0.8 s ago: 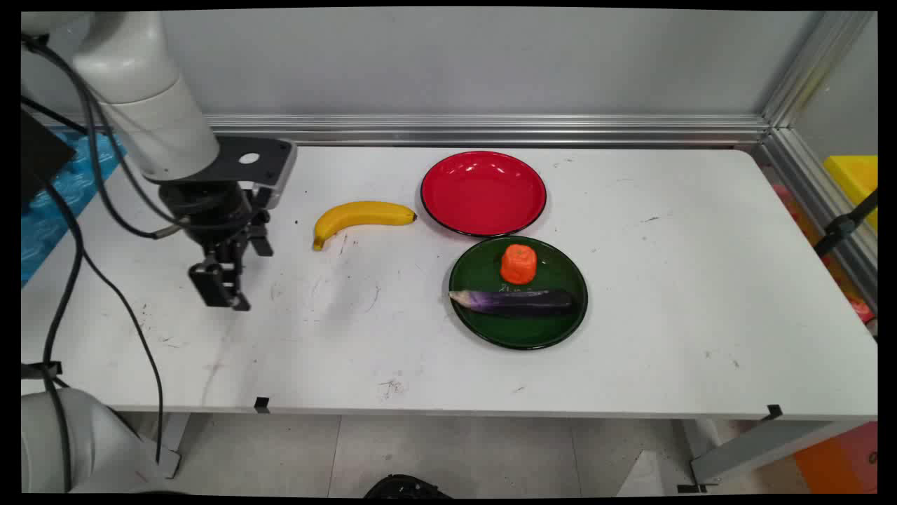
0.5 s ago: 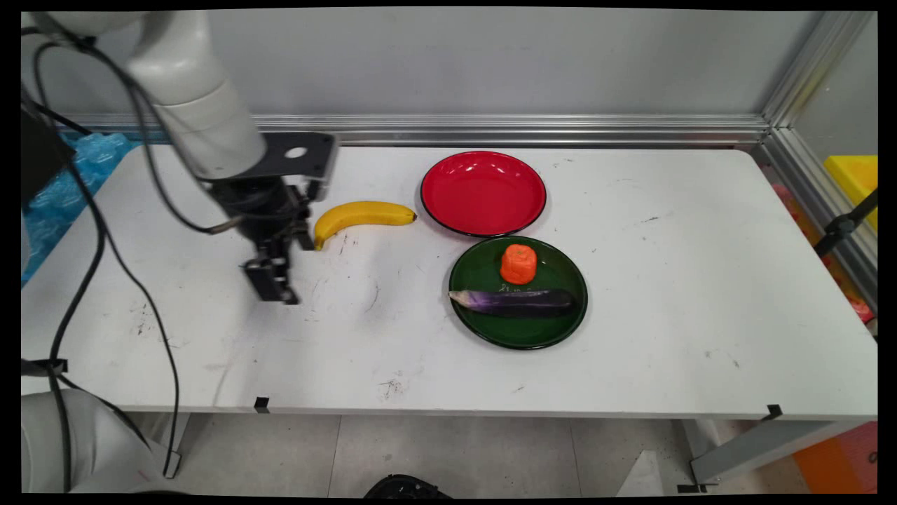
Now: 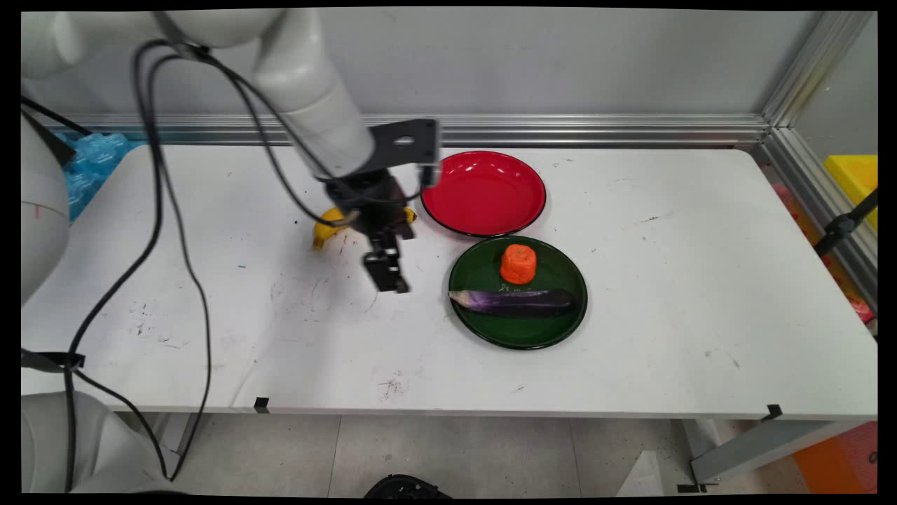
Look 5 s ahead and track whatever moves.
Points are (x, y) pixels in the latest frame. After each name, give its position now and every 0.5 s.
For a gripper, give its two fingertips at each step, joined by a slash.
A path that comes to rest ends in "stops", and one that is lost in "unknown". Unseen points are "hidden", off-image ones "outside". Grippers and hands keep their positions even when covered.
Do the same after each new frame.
purple eggplant: (514, 302) (514, 302) (514, 302) (514, 302) (514, 302) (516, 303) (522, 296) (521, 261) (511, 219) (501, 190) (493, 180)
gripper: (402, 290)/(408, 237) (473, 300)/(471, 245) (503, 312)/(500, 257) (519, 321)/(513, 268) (526, 329)/(518, 278) (525, 320)/(520, 288) (528, 307)/(525, 285) (526, 273)/(523, 251) (515, 231)/(513, 211) (503, 201)/(502, 182) (494, 191)/(493, 171)

